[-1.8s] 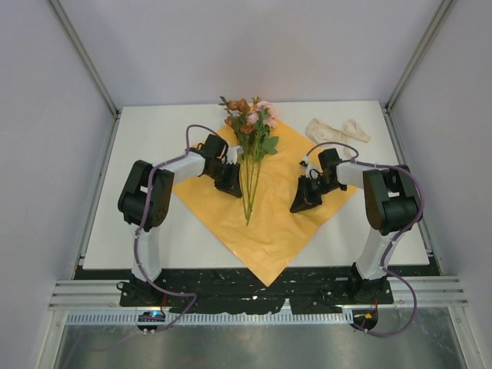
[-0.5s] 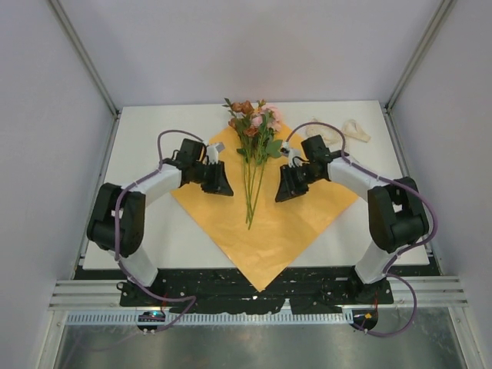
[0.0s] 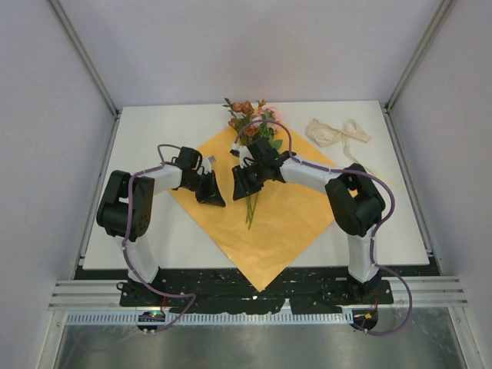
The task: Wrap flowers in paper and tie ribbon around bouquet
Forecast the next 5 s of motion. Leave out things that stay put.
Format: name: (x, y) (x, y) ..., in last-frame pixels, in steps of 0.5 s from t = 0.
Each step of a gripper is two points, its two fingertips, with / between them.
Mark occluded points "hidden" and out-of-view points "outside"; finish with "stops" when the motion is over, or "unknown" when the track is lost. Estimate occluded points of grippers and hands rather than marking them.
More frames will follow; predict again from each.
orange wrapping paper: (261, 195) (261, 195) (261, 195) (261, 195) (261, 195) (261, 195) (261, 195) (261, 189) (259, 181) stops
robot's left gripper: (225, 205)/(225, 205) (224, 205)/(224, 205) (223, 204)/(223, 204) (213, 191)/(228, 194) (224, 247)/(215, 272) (247, 257)/(236, 272) (247, 265)/(245, 267) (251, 233)/(251, 233) (242, 198)/(242, 198) (240, 202)/(240, 202) (233, 198)/(236, 198)
robot's right gripper: (235, 198)/(240, 196) (236, 204)/(241, 202) (246, 203)/(251, 201) (243, 188)/(251, 183) (285, 173)/(298, 163) (294, 179)/(307, 171) (294, 181)/(307, 173) (295, 186)/(307, 179) (291, 192)/(301, 189) (278, 210)/(286, 208) (279, 217)/(279, 217)

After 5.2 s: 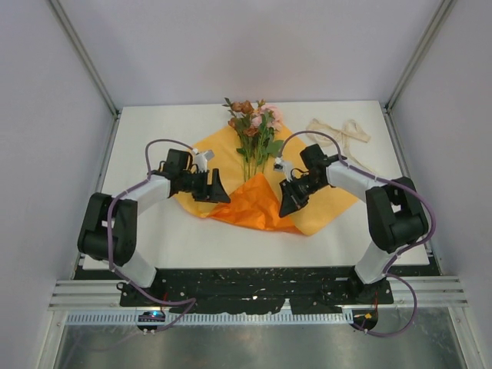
robot's left gripper: (219, 201)/(231, 201) (212, 209)/(221, 208) (197, 192)/(203, 206) (211, 226)/(209, 233) (210, 219)/(209, 225) (210, 215)/(209, 222) (207, 213)/(207, 213) (202, 223)/(202, 223) (195, 198)/(198, 213) (201, 197)/(215, 205) (210, 210)/(211, 232)
robot's right gripper: (280, 215)/(281, 215) (281, 210)/(281, 210) (284, 207)/(284, 207) (284, 207)/(284, 207) (284, 208)/(284, 208) (284, 208)/(284, 208) (284, 208)/(285, 208) (285, 209)/(286, 208) (283, 210)/(283, 210) (278, 203)/(278, 203) (283, 208)/(283, 208)

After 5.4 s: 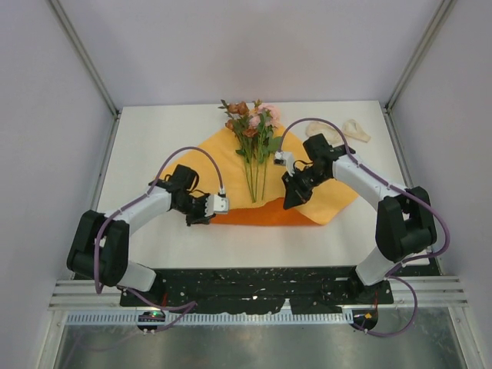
robot's left gripper: (210, 222)/(210, 223) (211, 212)/(211, 221) (204, 185)/(221, 195) (231, 202)/(241, 198) (235, 220)/(238, 218) stops
robot's right gripper: (284, 208)/(285, 207) (286, 208)/(286, 208) (281, 201)/(282, 200) (283, 204)/(283, 204) (282, 202)/(283, 201) (267, 194)/(278, 186) (251, 222)/(261, 224) (271, 217)/(280, 224) (292, 214)/(304, 227) (278, 217)/(289, 223) (288, 211)/(301, 222)

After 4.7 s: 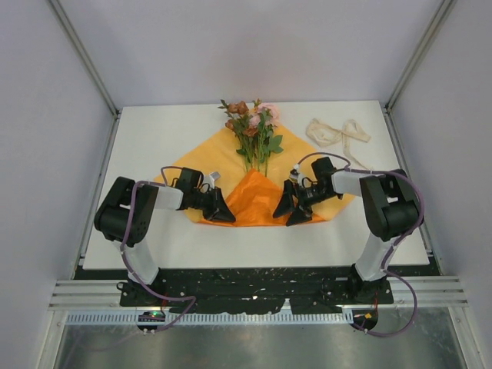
robot's left gripper: (233, 220)/(234, 219) (233, 220)/(234, 219) (233, 219)/(234, 219) (233, 219)/(234, 218) (250, 222)/(251, 222) (230, 221)/(230, 221) (211, 223)/(211, 223) (198, 224)/(198, 224) (254, 198)/(254, 198) (272, 216)/(272, 216) (270, 216)/(270, 216)
robot's right gripper: (275, 216)/(287, 224) (296, 213)/(312, 224) (297, 211)/(313, 218) (270, 219)/(274, 220) (272, 223)/(274, 224) (274, 223)/(275, 223) (275, 223)/(277, 223) (276, 223)/(277, 223) (276, 223)/(277, 223) (275, 222)/(277, 223) (288, 220)/(293, 222)

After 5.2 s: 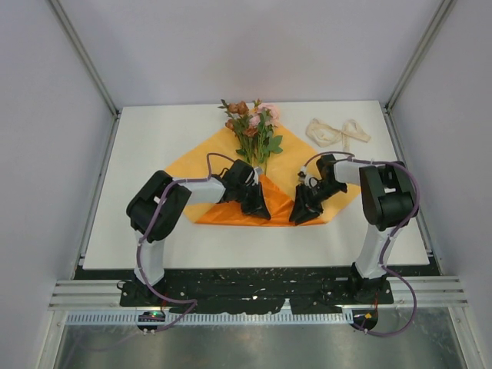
orange wrapping paper: (257, 177) (257, 177) (255, 177) (255, 176) (254, 176) (243, 175) (234, 175) (228, 175) (226, 175) (228, 175) (233, 175)
robot's right gripper: (291, 221)/(296, 223) (337, 197)/(353, 209) (330, 185)/(334, 200) (334, 172)/(338, 189) (327, 172)/(330, 184) (296, 162)/(296, 162) (272, 153)/(272, 154) (266, 151)/(266, 151) (253, 160)/(254, 160) (256, 151)/(260, 166) (280, 183)/(296, 188)

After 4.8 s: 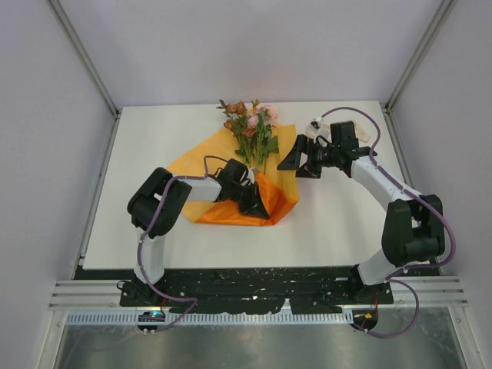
orange wrapping paper: (232, 175) (234, 175) (229, 175) (226, 175) stops
robot's left gripper: (267, 217)/(267, 217) (267, 217)/(267, 217) (267, 217)/(267, 217) (262, 210)/(265, 208) (214, 198)/(223, 193) (217, 208)/(220, 207) (221, 207)/(221, 207) (222, 206)/(223, 205) (195, 189)/(206, 180) (201, 167)/(214, 155) (208, 165)/(222, 156)
robot's right gripper: (278, 168)/(293, 175) (287, 200)/(294, 202) (267, 197)/(267, 197) (259, 198)/(260, 199) (261, 199)/(261, 200) (250, 200)/(251, 200) (238, 204)/(238, 204) (233, 210)/(235, 211) (224, 203)/(236, 210) stops

